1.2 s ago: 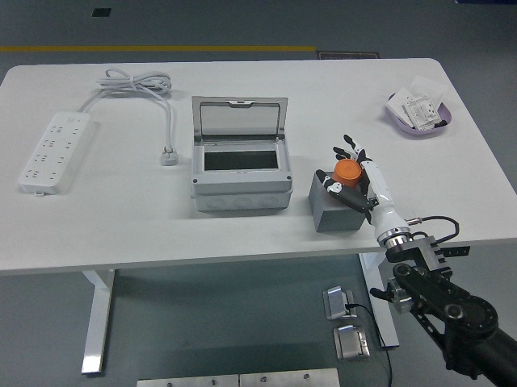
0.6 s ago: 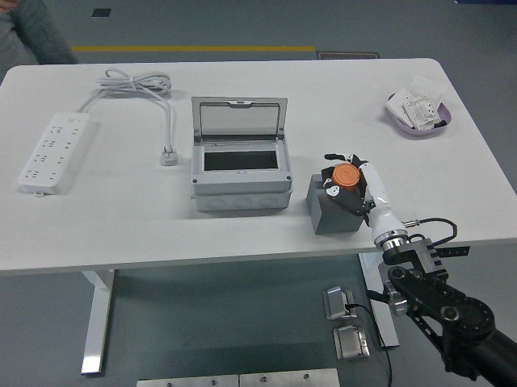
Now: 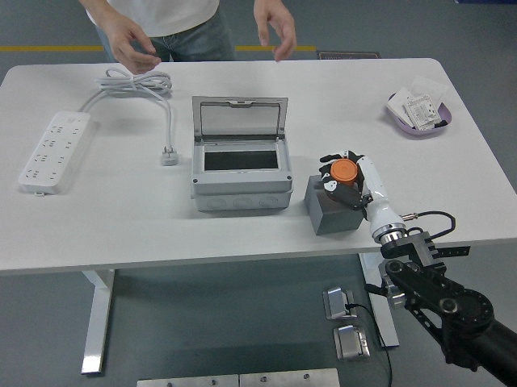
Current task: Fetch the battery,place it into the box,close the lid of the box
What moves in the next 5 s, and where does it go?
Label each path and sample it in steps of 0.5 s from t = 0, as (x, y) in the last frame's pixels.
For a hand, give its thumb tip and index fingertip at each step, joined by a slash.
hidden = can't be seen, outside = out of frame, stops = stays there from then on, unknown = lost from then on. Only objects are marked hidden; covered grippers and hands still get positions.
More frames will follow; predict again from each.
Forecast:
orange cylindrical battery: (343, 174) (337, 143) (281, 142) (252, 139) (243, 142) (247, 154) (246, 162) (241, 169) hidden hidden hidden
transparent hinged box lid: (240, 118) (240, 118) (240, 118) (240, 118) (240, 118) (240, 118) (240, 118) (240, 118) (240, 118) (240, 118) (240, 129)
white and black robot hand: (326, 173)/(321, 160) (316, 143)/(311, 128) (261, 148)/(254, 137) (234, 152)/(225, 140) (224, 156)/(215, 143) (220, 159)/(215, 140) (210, 151)/(216, 122) (207, 133)/(220, 104) (215, 102)/(228, 74) (240, 100)/(255, 77) (227, 123)/(239, 98)
human hand on the left: (153, 51)/(159, 61) (191, 116)/(188, 126) (197, 126)/(193, 130) stops
human hand on the right: (264, 44)/(278, 60) (273, 120)/(289, 130) (277, 124)/(290, 135) (279, 123)/(290, 135) (278, 125)/(289, 133) (276, 126)/(287, 131) (278, 125)/(287, 131) (276, 126)/(287, 132) (273, 129)/(286, 132) (273, 129)/(286, 133) (276, 124)/(287, 134)

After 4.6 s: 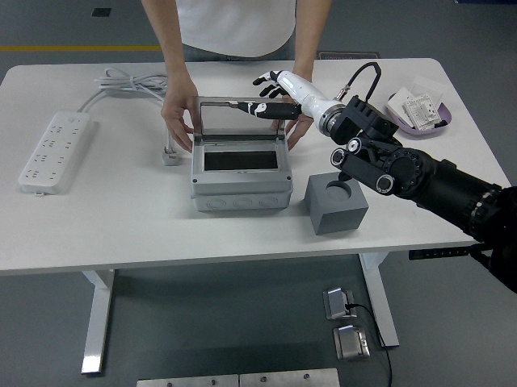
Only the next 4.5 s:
transparent hinged box lid: (240, 119) (240, 131) (240, 156) stops
white and black robot hand: (238, 105)/(254, 83) (225, 128)/(236, 102) (226, 162)/(235, 135) (239, 166)/(248, 140) (264, 152)/(274, 122) (338, 151)/(338, 116) (412, 154)/(401, 115) (437, 158)/(415, 121) (438, 158)/(418, 119) (437, 158)/(420, 118)
human hand on the left: (198, 129)/(193, 133) (199, 127)/(194, 132) (200, 130)/(194, 132) (61, 36)/(54, 39) outside outside outside outside outside outside
human hand on the right: (273, 129)/(286, 133) (276, 123)/(288, 135) (274, 126)/(286, 131) (226, 68)/(237, 72) outside outside outside outside outside outside

